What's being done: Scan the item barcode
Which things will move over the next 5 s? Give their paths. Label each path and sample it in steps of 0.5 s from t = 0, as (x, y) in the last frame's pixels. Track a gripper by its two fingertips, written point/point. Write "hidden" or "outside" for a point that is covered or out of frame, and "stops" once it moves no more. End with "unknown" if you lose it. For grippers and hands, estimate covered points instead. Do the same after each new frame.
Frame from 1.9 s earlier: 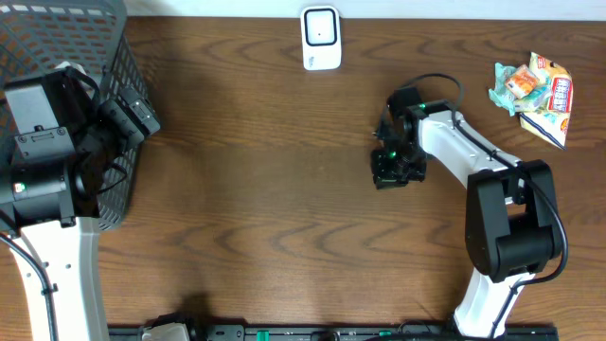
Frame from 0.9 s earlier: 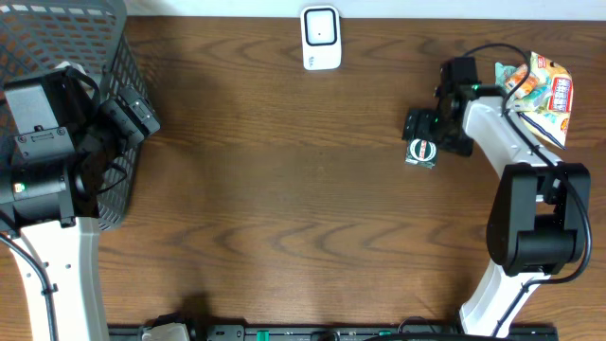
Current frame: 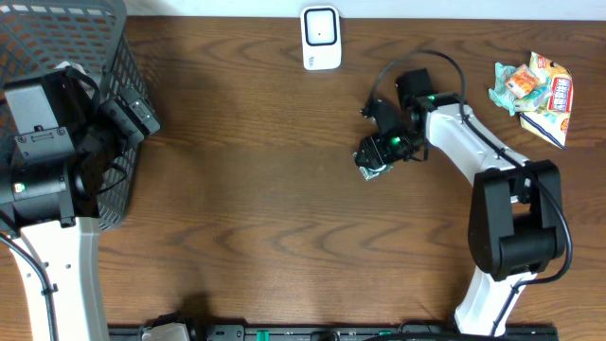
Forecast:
small dark green box with white ring label: (373, 163) (367, 165) (367, 165) (367, 164) (366, 164) (364, 166) (361, 165) (359, 162) (358, 160) (360, 159) (341, 90)
robot's right gripper: (358, 161)/(378, 153) (355, 163)/(386, 141) (353, 164)/(389, 148) (341, 144)/(381, 161) (357, 152)/(383, 179) (358, 154)/(379, 176) (348, 147)/(366, 160) (346, 154)/(378, 160) (341, 154)/(375, 165) (348, 156)/(371, 163) (332, 90)/(354, 90)

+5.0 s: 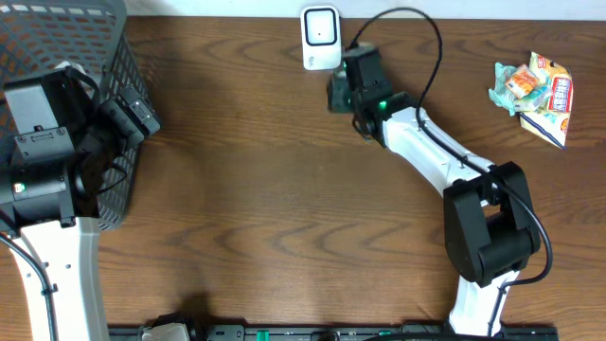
small dark green box with white ring label: (341, 90) (342, 66) (344, 42) (371, 24) (504, 32) (491, 69) (471, 63) stops
robot's right gripper: (332, 90)/(354, 90) (315, 6)/(338, 6) (310, 6)/(331, 6) (376, 4)/(398, 6) (506, 30)/(531, 36) (509, 51)/(556, 65) (495, 49)/(547, 71) (443, 130)/(498, 140) (432, 193)/(483, 204) (435, 204)/(488, 216) (436, 188)/(489, 192)

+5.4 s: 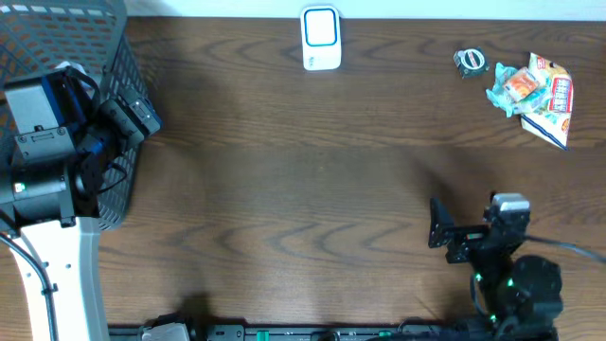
robot's right gripper: (434, 197)/(487, 193) (428, 193)/(484, 181) (438, 193)/(490, 192) stops

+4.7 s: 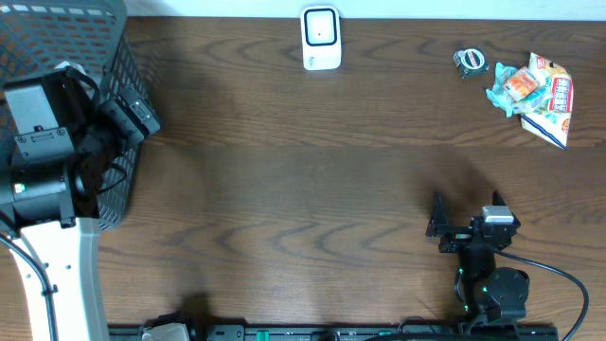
robot's left gripper: (97, 128)/(145, 99) (88, 155)/(141, 125) (133, 168)/(188, 158) (147, 191)/(203, 192) (152, 184)/(206, 188) (153, 184)/(206, 187) (154, 188)/(205, 188) (153, 195)/(203, 192) (153, 195)/(203, 192) (157, 193)/(209, 195) (150, 195)/(201, 192)

